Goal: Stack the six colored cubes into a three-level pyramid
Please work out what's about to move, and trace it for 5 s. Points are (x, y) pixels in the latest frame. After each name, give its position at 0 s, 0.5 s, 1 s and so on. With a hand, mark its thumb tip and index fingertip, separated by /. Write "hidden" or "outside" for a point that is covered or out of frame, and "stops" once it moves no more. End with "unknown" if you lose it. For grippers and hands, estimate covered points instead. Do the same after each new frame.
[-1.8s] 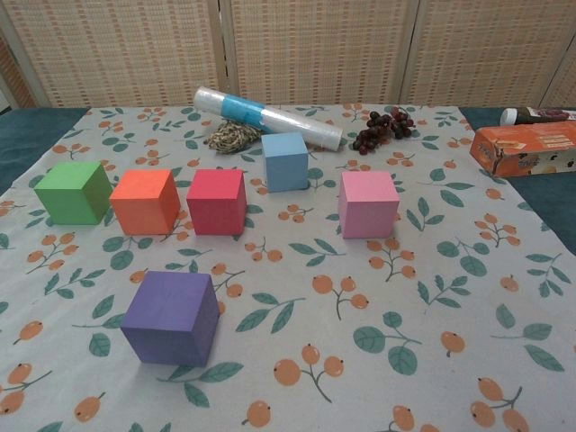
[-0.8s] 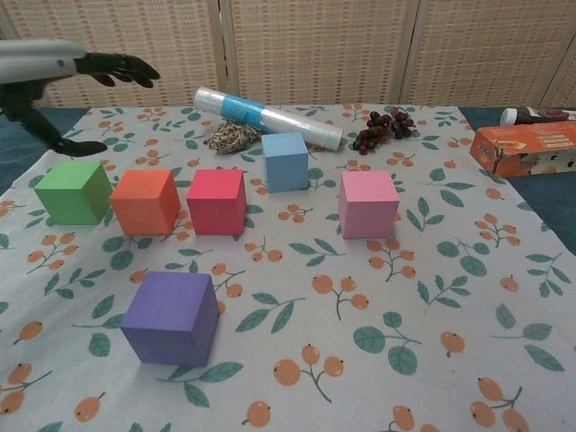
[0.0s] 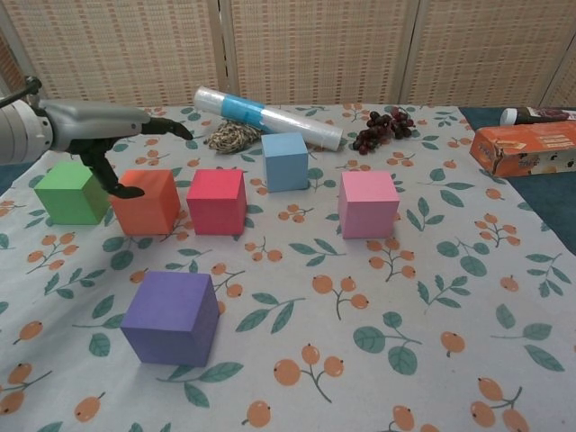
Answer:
orange cube: (146, 202) (146, 202) (146, 202) (146, 203) (159, 197) (168, 199) (172, 200) (174, 201) stops
left robot hand: (143, 193)/(192, 139) (139, 204)/(180, 151) (131, 211)/(170, 158) (140, 212)/(175, 158) (156, 205)/(190, 155) (167, 207)/(201, 158) (170, 209)/(206, 159) (174, 210)/(209, 160) (177, 209)/(212, 159) stops

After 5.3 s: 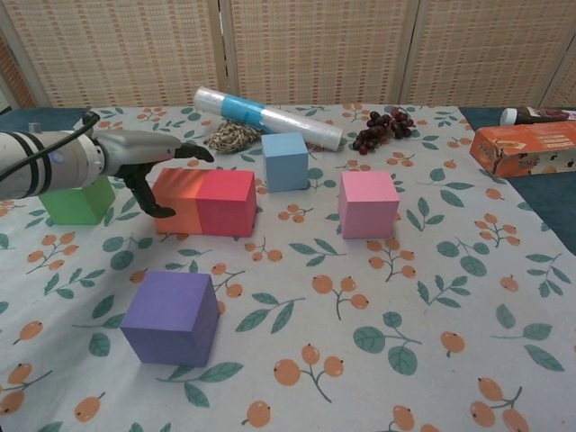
pink cube: (368, 204) (368, 204) (368, 204) (368, 204) (368, 204) (343, 196) (305, 193) (287, 198) (283, 202) stops
left robot hand: (175, 213)/(212, 161) (112, 166)/(146, 98) (21, 173)/(62, 100) (8, 191)/(53, 116) (7, 195)/(52, 118) (7, 193)/(53, 113) (8, 193)/(53, 111) (6, 196)/(52, 112) (5, 198)/(51, 113) (3, 199)/(49, 112) (1, 198)/(47, 110)
right robot hand: outside outside (477, 190)/(433, 104) (420, 208)/(382, 139) (389, 218)/(357, 154) (355, 209)/(327, 154) (316, 206)/(293, 152) (297, 211)/(276, 156) (296, 215)/(274, 153) (309, 216)/(281, 149) (328, 189)/(293, 124)

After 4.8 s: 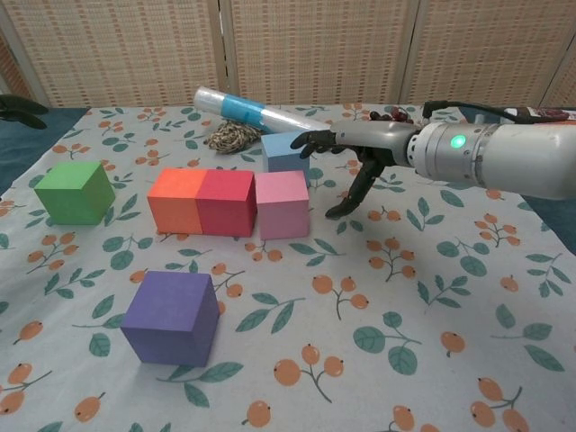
light blue cube: (286, 161) (286, 161) (286, 161) (290, 163) (311, 124) (409, 146) (474, 160) (480, 162) stops
left robot hand: (1, 199)/(48, 111) (0, 197)/(45, 108) (0, 200)/(19, 115) (0, 202)/(9, 116) (0, 202)/(6, 115) (0, 200)/(13, 115) (0, 200)/(15, 114) (0, 200)/(10, 113) (0, 201)/(6, 114) (0, 202)/(2, 115) outside
right robot hand: (327, 214)/(292, 147) (330, 151)/(296, 91) (308, 163)/(284, 112) (294, 167)/(280, 134) (318, 130)/(303, 95) (407, 152)/(375, 103) (434, 172)/(388, 109) (357, 196)/(319, 127) (306, 211)/(280, 146) (289, 215)/(268, 153) (281, 215)/(262, 159)

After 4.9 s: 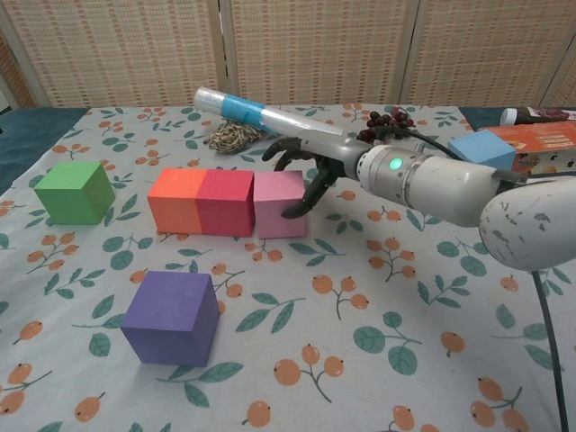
left robot hand: outside outside (0, 205)/(3, 122) (0, 205)/(3, 123) (0, 206)/(5, 124) (0, 207)/(6, 126) (0, 208)/(7, 128) (0, 208)/(8, 129) (0, 208)/(8, 129) (0, 204)/(18, 125) (14, 195)/(52, 123)
right robot hand: (283, 215)/(263, 159) (276, 215)/(258, 159) (275, 217)/(256, 161) (276, 217)/(256, 165) (276, 217)/(258, 171) (274, 216)/(257, 172) (272, 216)/(256, 172) (271, 216)/(255, 172) (270, 216)/(254, 164) (275, 210)/(252, 142) (395, 143)/(362, 54)

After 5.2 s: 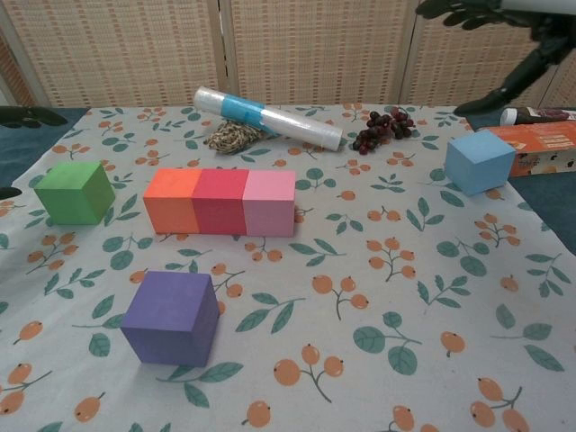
green cube: (76, 193) (76, 193) (76, 193) (84, 180) (119, 149) (164, 137) (182, 152) (191, 158) stops
left robot hand: (21, 192)/(67, 122) (48, 198)/(93, 144) (60, 198)/(101, 151) (77, 186)/(108, 143) (114, 152)/(138, 113) (160, 141)/(188, 99) (182, 156)/(211, 114) (192, 163)/(220, 121) stops
right robot hand: (455, 112)/(417, 11) (563, 71)/(525, 3) (556, 26)/(536, 0) (555, 31)/(536, 0) outside outside outside outside outside outside outside

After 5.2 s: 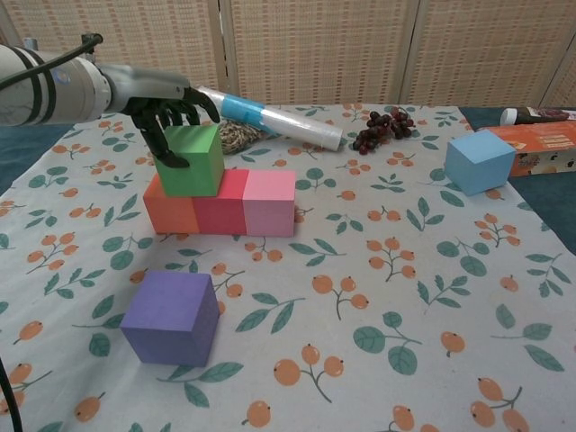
light blue cube: (480, 162) (480, 162) (480, 162) (480, 162) (480, 162) (480, 162) (480, 162) (480, 162) (476, 161) (452, 164) (422, 170)
left robot hand: (188, 165)/(218, 121) (190, 166)/(221, 112) (186, 168)/(222, 116) (182, 163)/(219, 109) (148, 130)/(179, 66) (56, 142)/(82, 67) (16, 179)/(44, 101) (5, 189)/(33, 110) (0, 193)/(24, 112) (0, 192)/(17, 110) (0, 191)/(15, 108)
right robot hand: outside outside outside outside outside (572, 126)/(562, 47) (546, 148)/(513, 75) (511, 163)/(476, 103) (491, 172)/(460, 123) (463, 176)/(443, 133) (436, 185)/(418, 136)

